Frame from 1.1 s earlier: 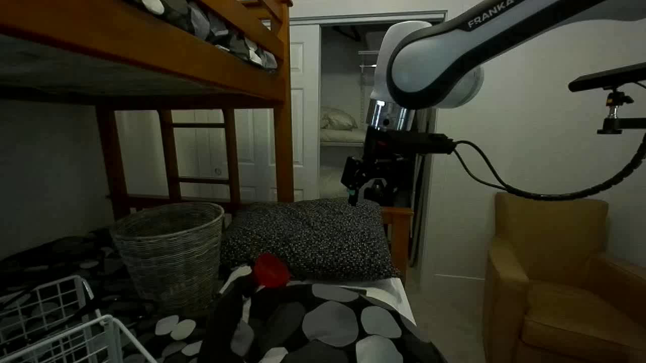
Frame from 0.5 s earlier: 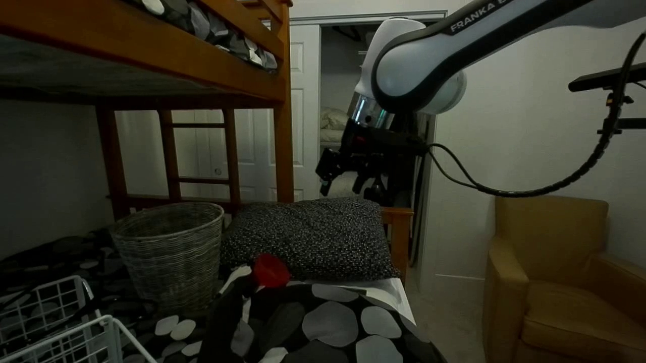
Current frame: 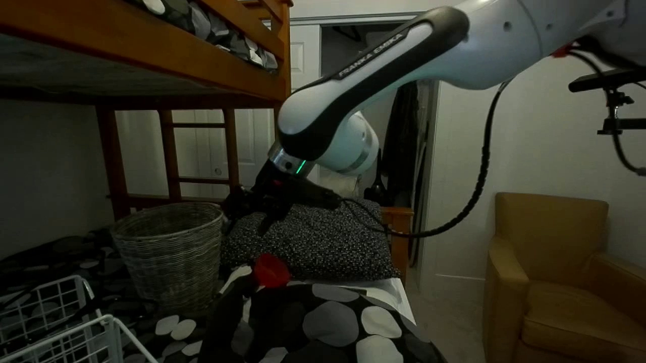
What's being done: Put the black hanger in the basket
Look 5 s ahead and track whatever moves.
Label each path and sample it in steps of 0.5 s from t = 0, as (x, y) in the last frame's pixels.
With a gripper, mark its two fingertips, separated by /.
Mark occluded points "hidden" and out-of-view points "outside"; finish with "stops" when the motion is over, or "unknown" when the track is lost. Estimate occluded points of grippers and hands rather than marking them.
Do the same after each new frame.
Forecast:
black hanger: (69, 325) (69, 325) (69, 325) (69, 325) (69, 325) (68, 323) (58, 292) (48, 261) (81, 226) (163, 192) (189, 192)
gripper: (260, 233)/(227, 233) (212, 274)/(178, 275) (225, 265)/(198, 271) (196, 269)/(162, 278) (179, 292)/(145, 305) (168, 305)/(138, 317) (152, 310)/(145, 312) (134, 299)/(130, 300) (135, 246)/(132, 246) (233, 204)/(230, 204) (267, 182)/(265, 183)

